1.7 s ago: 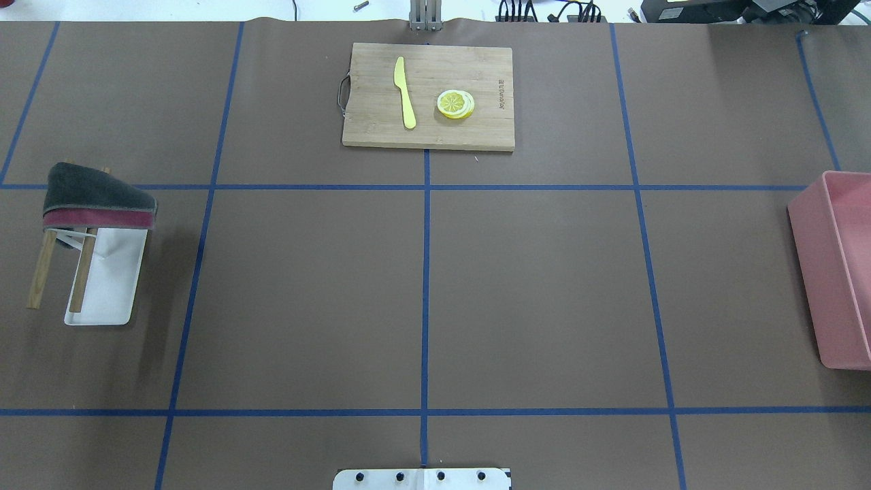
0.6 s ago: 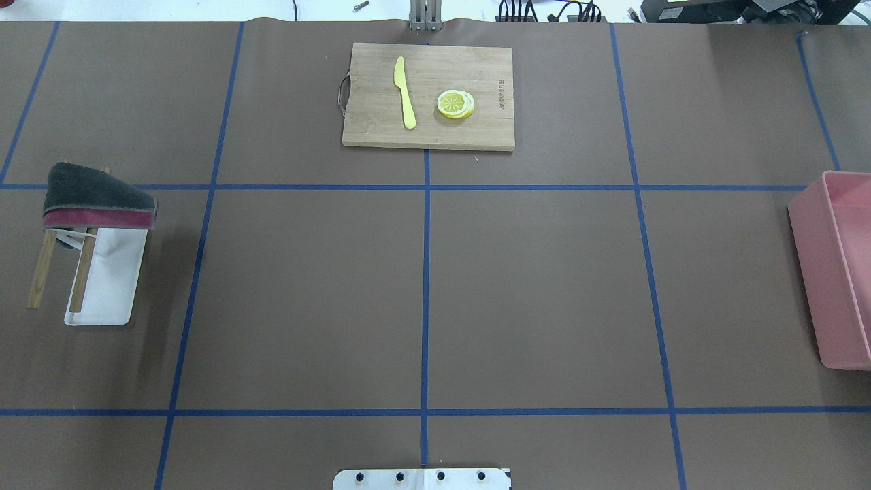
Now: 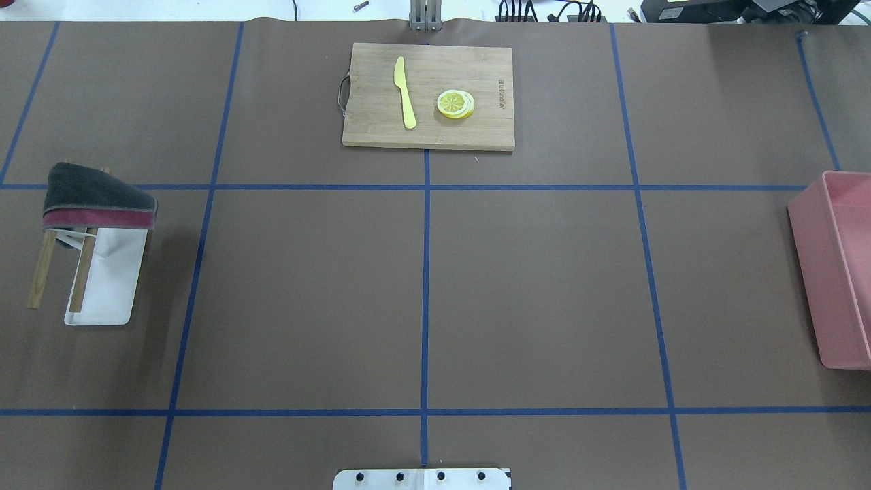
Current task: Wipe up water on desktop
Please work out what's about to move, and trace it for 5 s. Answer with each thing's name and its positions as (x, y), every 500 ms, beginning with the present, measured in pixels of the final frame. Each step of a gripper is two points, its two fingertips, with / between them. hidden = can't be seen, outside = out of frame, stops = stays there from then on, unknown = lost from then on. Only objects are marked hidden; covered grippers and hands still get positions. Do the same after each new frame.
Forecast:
grey and pink cloth: (97, 201) (97, 201) (97, 201) (97, 201) (97, 201) (97, 201) (97, 201) (97, 201) (97, 201) (91, 196) (84, 187)
robot's left gripper: outside outside outside outside outside outside/(20, 160) (16, 186)/(65, 170) (39, 190)/(80, 178) (55, 191)/(71, 186) (61, 188)/(63, 188) (51, 174)/(52, 174)

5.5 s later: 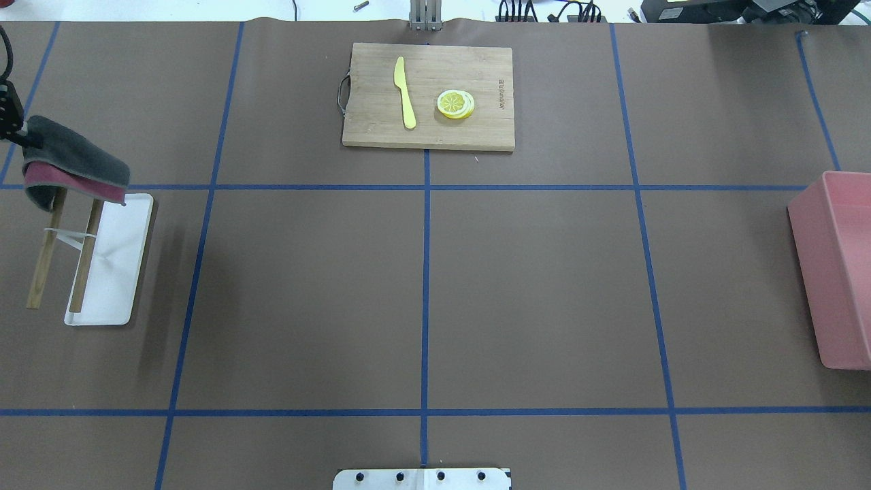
grey and pink cloth: (72, 162) (153, 112) (237, 129) (285, 147) (361, 178) (431, 197) (470, 196) (472, 199) (467, 212) stops
robot's left gripper: (46, 125)/(48, 125) (118, 79)/(120, 78) (228, 100)/(229, 99) (286, 125)/(287, 123) (370, 153)/(370, 152) (436, 167)/(437, 166) (467, 166)/(468, 164) (468, 169)/(468, 167) (463, 181)/(463, 180) stops
robot's right gripper: outside (839, 153)/outside (739, 153)/(768, 127) (588, 161)/(617, 133) (493, 208)/(525, 174) (482, 222)/(514, 187) (481, 223)/(511, 191) (484, 219)/(502, 200) (487, 219)/(504, 201) (489, 219)/(506, 201) (496, 212)/(499, 209)

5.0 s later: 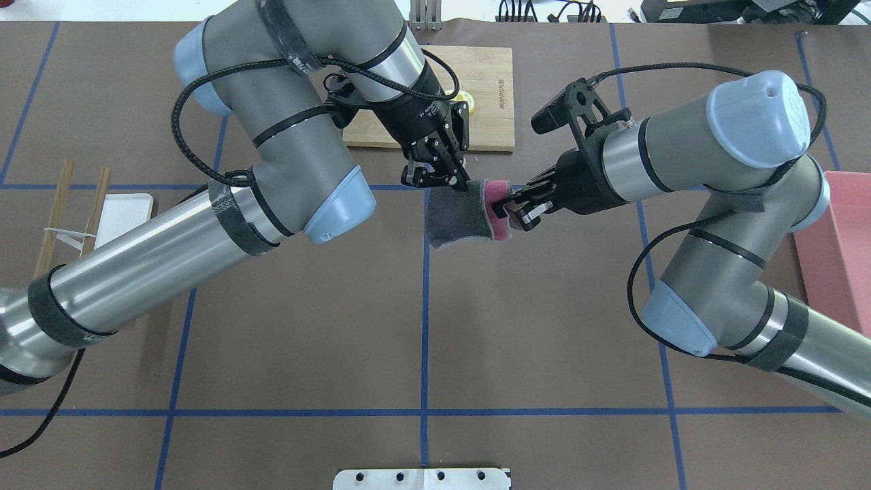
grey and pink cloth: (467, 212) (480, 212) (493, 211) (571, 199) (653, 206) (680, 217) (661, 248) (628, 288) (599, 319) (576, 325) (593, 298)
robot's left gripper: (463, 184)/(464, 183) (457, 190)/(466, 175) (417, 190)/(451, 140) (309, 130)/(351, 76) (214, 100)/(259, 49) (156, 108)/(203, 67) (93, 125)/(146, 108) (73, 127)/(128, 119) (63, 130)/(119, 122) (62, 127)/(118, 120) (57, 125)/(113, 116)
robot's right gripper: (495, 213)/(499, 209) (496, 210)/(496, 210) (504, 203)/(504, 203) (586, 180)/(587, 180) (674, 200)/(674, 199) (726, 221)/(726, 220) (686, 259)/(687, 259) (624, 304)/(624, 304) (570, 370)/(570, 370) (555, 363)/(555, 362) (601, 283)/(601, 283)

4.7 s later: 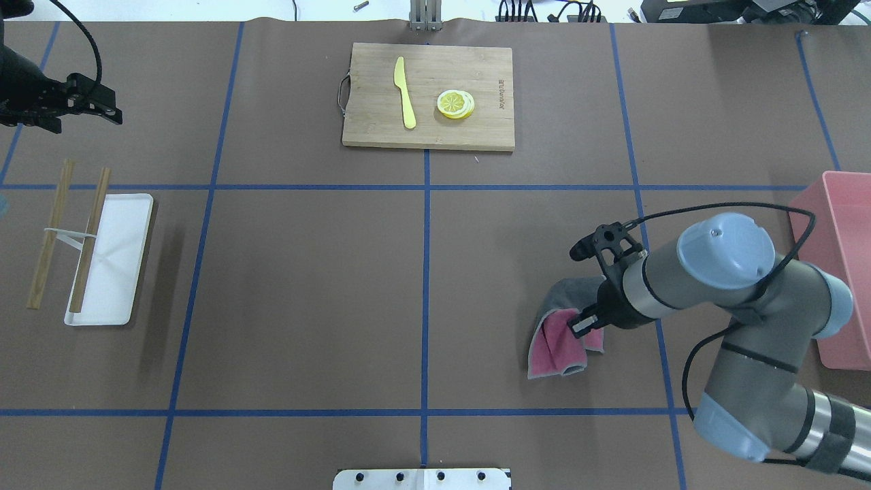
grey and pink cloth: (568, 328) (610, 278) (631, 253) (632, 267) (624, 306) (617, 344) (601, 323) (604, 255) (613, 196) (648, 131) (776, 152)
robot's left gripper: (63, 126)/(119, 118) (38, 126)/(95, 117) outside outside outside outside outside stops
robot's right gripper: (572, 329)/(572, 329) (623, 261)/(623, 261) (656, 235)/(657, 235) (652, 265)/(652, 264) (636, 354)/(636, 353) (614, 379)/(614, 379) (597, 310)/(598, 310) (603, 234)/(603, 234) (623, 174)/(624, 174) (691, 87)/(691, 87) (848, 85)/(849, 85)

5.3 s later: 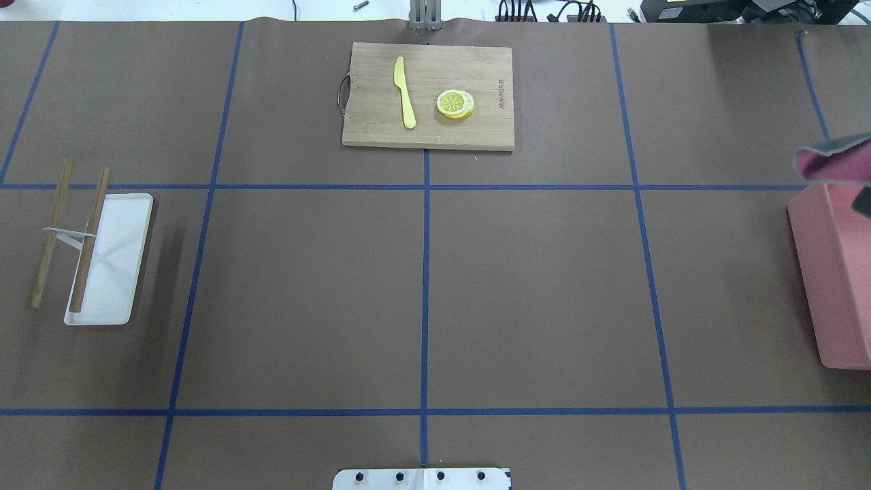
grey and pink cloth: (841, 163) (858, 235) (860, 262) (861, 268) stops

